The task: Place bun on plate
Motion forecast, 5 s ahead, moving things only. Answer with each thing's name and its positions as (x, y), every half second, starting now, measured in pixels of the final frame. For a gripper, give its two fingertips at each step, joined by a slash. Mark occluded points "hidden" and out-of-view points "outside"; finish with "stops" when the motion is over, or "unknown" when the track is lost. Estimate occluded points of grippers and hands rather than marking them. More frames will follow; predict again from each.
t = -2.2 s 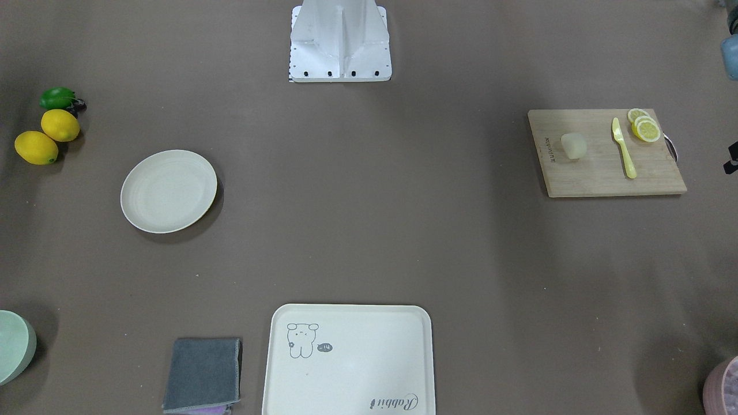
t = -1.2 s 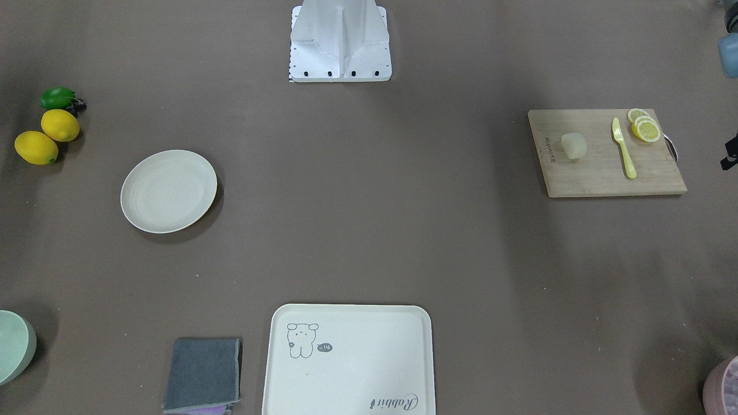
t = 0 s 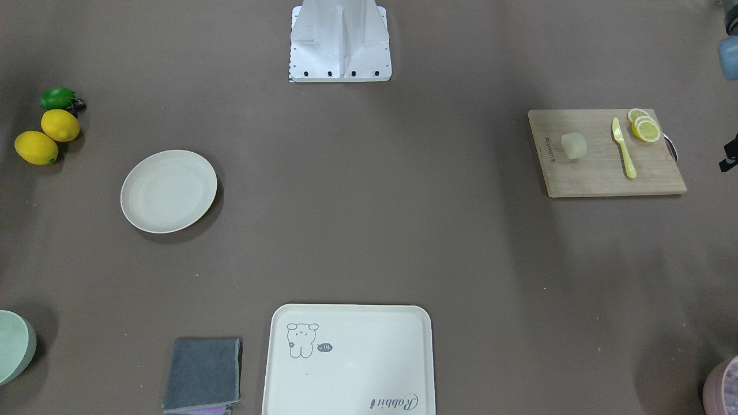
round white plate: (168, 191) (168, 191) (168, 191) (168, 191) (169, 192) (174, 193) (180, 195) (202, 190) (243, 177) (285, 164) (311, 157)
robot's left gripper: outside/(730, 164) outside/(730, 167) outside/(734, 169) outside/(734, 170) outside/(734, 170) outside/(734, 170) outside/(734, 170) outside/(704, 180) (670, 173)/(634, 176) (631, 151)/(600, 155) (611, 145)/(581, 149)
robot's right gripper: outside outside (90, 187)/(51, 191) (133, 183)/(103, 186) (138, 187)/(116, 190) (131, 192)/(126, 192) (131, 195)/(129, 195) (156, 194)/(154, 194) (211, 173)/(209, 174) (253, 162)/(251, 162) (277, 157)/(275, 157)

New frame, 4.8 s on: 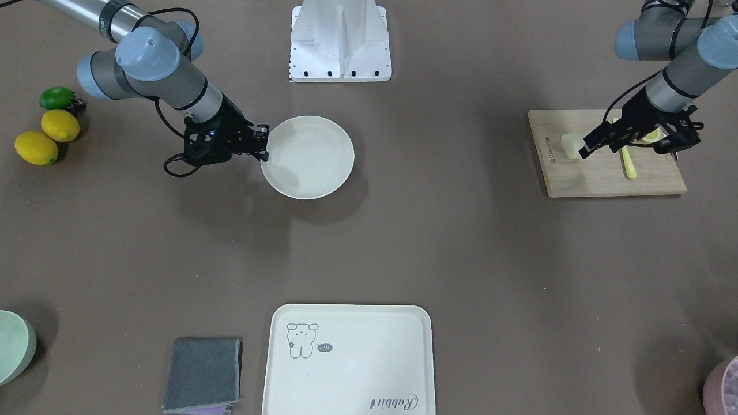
round white plate: (307, 157) (316, 157) (325, 157) (334, 157) stops
pale steamed bun: (573, 145) (573, 145) (573, 145) (573, 145) (573, 145) (568, 146) (553, 148) (539, 149) (474, 147) (384, 142) (353, 148)
robot's left gripper: (617, 146)/(587, 151) (606, 143)/(577, 148) (597, 142)/(569, 146) (593, 142)/(568, 146) (590, 141)/(566, 146) (588, 142)/(570, 145) (583, 142)/(570, 144) (562, 141)/(550, 142) (492, 153)/(478, 154) (394, 137)/(379, 139) (361, 143)/(346, 144)
robot's right gripper: (266, 159)/(265, 159) (285, 156)/(284, 156) (290, 157)/(288, 157) (295, 158)/(293, 158) (296, 157)/(295, 157) (298, 154)/(297, 155) (304, 154)/(291, 156) (299, 163)/(264, 167) (257, 187)/(219, 190) (211, 201)/(171, 205) (199, 203)/(158, 206)

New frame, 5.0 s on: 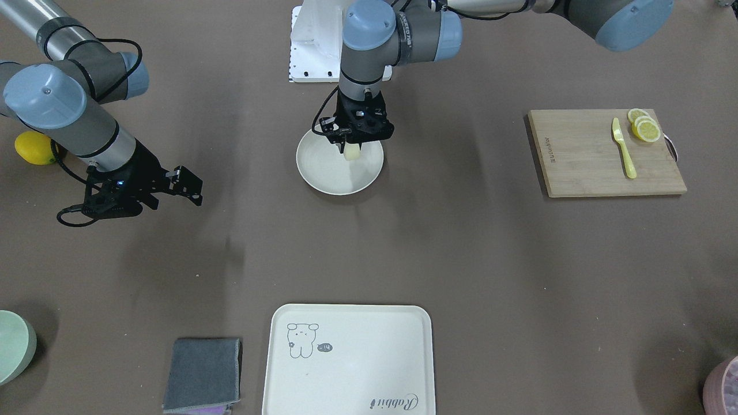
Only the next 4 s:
robot's left gripper: (360, 143)/(345, 145) (358, 144)/(341, 146) (361, 142)/(336, 145) (441, 160)/(401, 162) (630, 204)/(580, 198) outside/(718, 185) outside outside outside
robot's right gripper: (199, 202)/(158, 206) (198, 202)/(158, 205) (196, 202)/(156, 205) (137, 214)/(92, 218) (28, 220)/outside outside outside stops

